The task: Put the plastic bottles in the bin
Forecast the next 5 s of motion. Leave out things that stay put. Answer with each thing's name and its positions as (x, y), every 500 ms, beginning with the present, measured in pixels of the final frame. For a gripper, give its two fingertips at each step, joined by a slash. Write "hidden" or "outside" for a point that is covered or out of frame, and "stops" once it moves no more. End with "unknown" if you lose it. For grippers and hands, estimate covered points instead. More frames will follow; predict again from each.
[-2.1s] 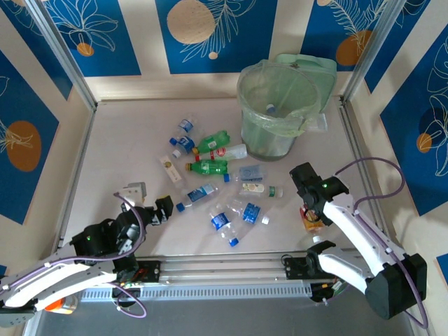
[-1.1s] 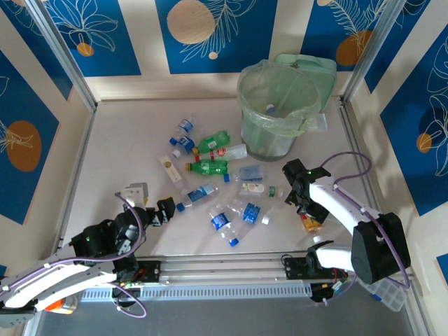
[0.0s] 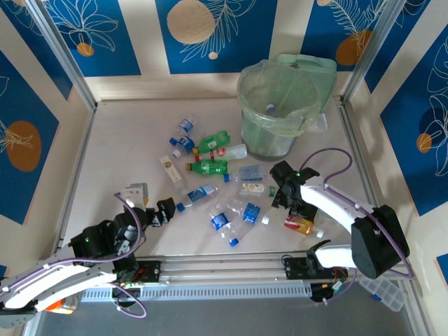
bottle with red and gold label: (303, 226) (302, 226) (302, 225) (301, 222) (298, 212) (295, 200) (289, 173) (283, 115) (271, 84) (266, 93) hidden
robot's left gripper: (148, 198)/(170, 197) (148, 198)/(170, 197) (147, 198)/(168, 197) (146, 198)/(168, 197) (148, 198)/(169, 198) (155, 196)/(177, 196) (161, 187)/(184, 188) (162, 187)/(184, 190) (164, 187)/(186, 192) stops
robot's right gripper: (284, 207)/(307, 215) (292, 202)/(313, 221) (300, 213)/(312, 238) (296, 213)/(304, 232) (294, 210)/(302, 224) (290, 196)/(300, 204) (283, 170)/(295, 172) (277, 112)/(291, 113) (258, 76)/(271, 76) (256, 97)/(268, 97) (256, 117)/(269, 116)

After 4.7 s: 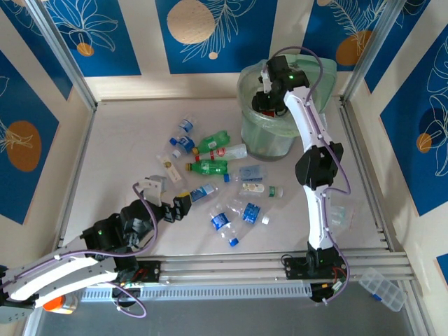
clear bottle with white label: (172, 171) (172, 171) (172, 171) (172, 171) (172, 171) (172, 171) (172, 171) (172, 171) (171, 173) (173, 176) (180, 179)
robot's left gripper: (166, 187)/(188, 192) (166, 187)/(188, 192) (165, 187)/(188, 192) (162, 186)/(185, 190) (154, 187)/(181, 188) (146, 175)/(172, 165) (156, 172)/(178, 161) (159, 175)/(177, 164) (162, 171)/(172, 165) (153, 160)/(163, 153) (192, 175)/(201, 175)
robot's right gripper: (258, 109)/(270, 108) (254, 118)/(269, 116) (257, 105)/(274, 103) (255, 106)/(273, 102) (232, 170)/(248, 164) (232, 184)/(247, 181) (235, 180)/(250, 177) (234, 182)/(248, 178) (234, 182)/(248, 178) (233, 183)/(247, 179) (227, 187)/(239, 181)

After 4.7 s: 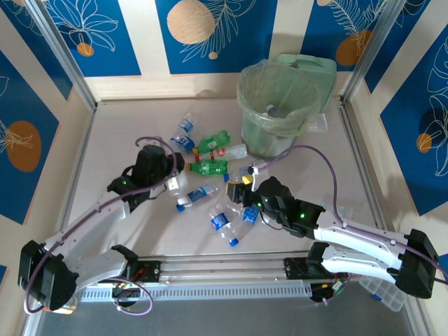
clear bottle with white label: (174, 178) (184, 179) (194, 181) (202, 182) (209, 169) (269, 77) (271, 85) (268, 104) (265, 108) stops
robot's left gripper: (167, 161)/(178, 157) (197, 173)/(204, 175) (206, 169)/(208, 173) (207, 169)/(205, 174) (189, 164)/(193, 175) (171, 169)/(184, 171) (173, 171)/(186, 173) (173, 172)/(186, 173) (170, 173)/(185, 173) stops
robot's right gripper: (230, 182)/(244, 178) (225, 187)/(237, 180) (207, 204)/(212, 191) (200, 199)/(202, 191) (205, 185)/(210, 177) (258, 91)/(271, 90) (268, 96)/(281, 96) (264, 118)/(275, 116) (259, 121)/(276, 118) (262, 101)/(281, 98) (240, 134)/(256, 127)

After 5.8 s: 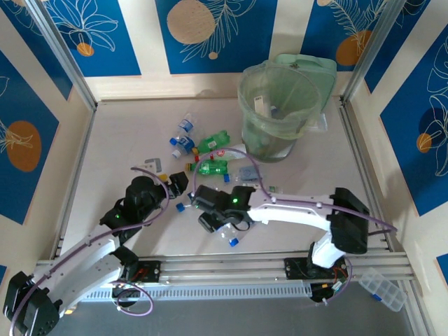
blue-capped bottle with dark blue label: (223, 224) (222, 224) (222, 224) (220, 222) (220, 217) (226, 187) (248, 127) (276, 92) (277, 97) (278, 104) (278, 110)
robot's right gripper: (209, 219)/(221, 207) (214, 225)/(227, 212) (214, 227)/(226, 215) (214, 226)/(224, 217) (212, 221)/(221, 212) (220, 191)/(230, 184) (236, 127)/(248, 122) (272, 85)/(285, 85) (273, 91)/(284, 90) (275, 110)/(287, 108) (272, 112)/(291, 110)

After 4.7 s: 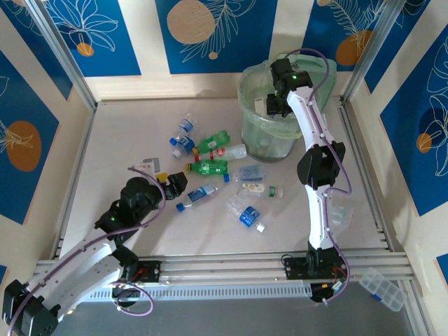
blue-capped bottle with light blue label: (198, 195) (198, 195) (198, 195) (198, 195) (198, 195) (198, 195) (200, 196) (202, 196) (202, 195) (202, 193) (208, 191)
robot's left gripper: (167, 174)/(183, 173) (167, 176)/(184, 174) (166, 176)/(183, 174) (167, 177)/(184, 174) (180, 179)/(197, 177) (183, 187)/(207, 193) (191, 193)/(211, 201) (188, 194)/(209, 203) (189, 195)/(209, 205) (194, 195)/(205, 201) (199, 192)/(210, 197)
robot's right gripper: (274, 112)/(288, 111) (269, 108)/(290, 107) (259, 89)/(285, 86) (218, 142)/(240, 131) (229, 185)/(248, 178) (231, 179)/(249, 174) (225, 186)/(242, 180) (223, 189)/(239, 182) (222, 189)/(239, 183) (222, 190)/(238, 184) (224, 185)/(239, 178)

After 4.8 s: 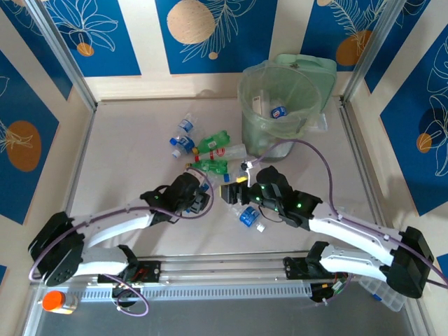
blue-capped bottle with light blue label: (202, 190) (216, 192) (221, 188) (227, 175) (232, 162) (241, 141) (266, 90) (265, 89) (261, 94) (256, 100) (255, 105)
robot's left gripper: (194, 190)/(205, 196) (211, 196)/(219, 203) (219, 191)/(224, 198) (225, 184)/(227, 190) (206, 173)/(215, 186) (180, 172)/(199, 178) (176, 171)/(196, 177) (173, 172)/(192, 176) (170, 172)/(190, 176) (167, 172)/(188, 175) (165, 173)/(187, 176)
robot's right gripper: (222, 186)/(238, 180) (225, 188)/(238, 179) (232, 178)/(239, 169) (225, 181)/(225, 174) (224, 177)/(226, 170) (239, 132)/(247, 128) (265, 81)/(276, 81) (267, 84)/(278, 85) (253, 103)/(264, 104) (249, 106)/(265, 106) (257, 89)/(276, 88)

